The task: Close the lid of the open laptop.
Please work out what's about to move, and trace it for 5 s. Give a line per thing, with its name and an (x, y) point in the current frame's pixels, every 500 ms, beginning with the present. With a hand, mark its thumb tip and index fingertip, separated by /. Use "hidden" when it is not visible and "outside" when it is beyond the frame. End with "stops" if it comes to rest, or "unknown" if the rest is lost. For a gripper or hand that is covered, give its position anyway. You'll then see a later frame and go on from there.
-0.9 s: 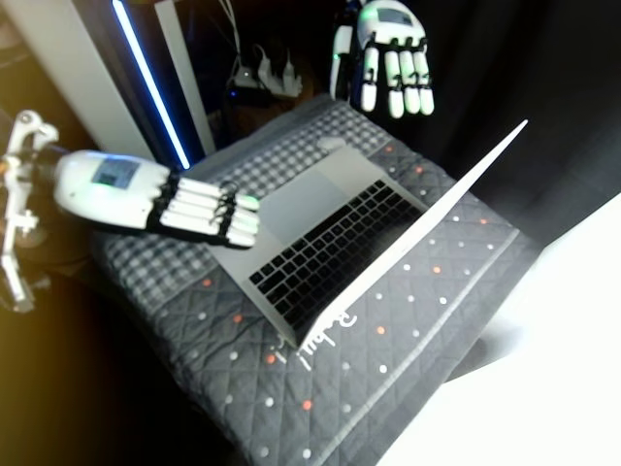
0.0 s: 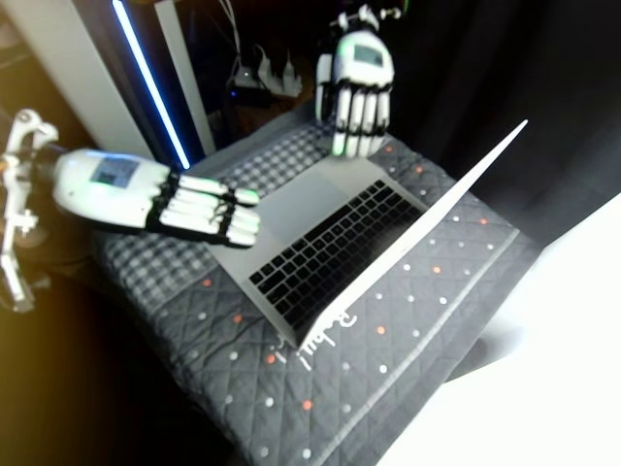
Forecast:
silver laptop: (338, 239) (338, 239) (338, 239) (338, 239) (339, 229) (328, 219) (316, 214) (316, 223) (316, 230) stops
left white robot hand: (207, 195)/(259, 197) (255, 166)/(313, 156) (318, 140)/(393, 128) (342, 177)/(454, 187) (319, 185)/(391, 219) (281, 168)/(328, 199) (244, 158)/(277, 181) (223, 181)/(264, 199) (214, 192)/(264, 205) (215, 188)/(268, 197) (222, 179)/(285, 174)
right white robot hand: (320, 121)/(337, 154) (316, 121)/(343, 155) (315, 123)/(347, 157) (315, 130)/(344, 158) (313, 130)/(343, 159) (329, 111)/(354, 130) (357, 80)/(373, 86) (389, 54)/(402, 54) (393, 58)/(409, 60) (393, 59)/(419, 50) (390, 54)/(445, 26)

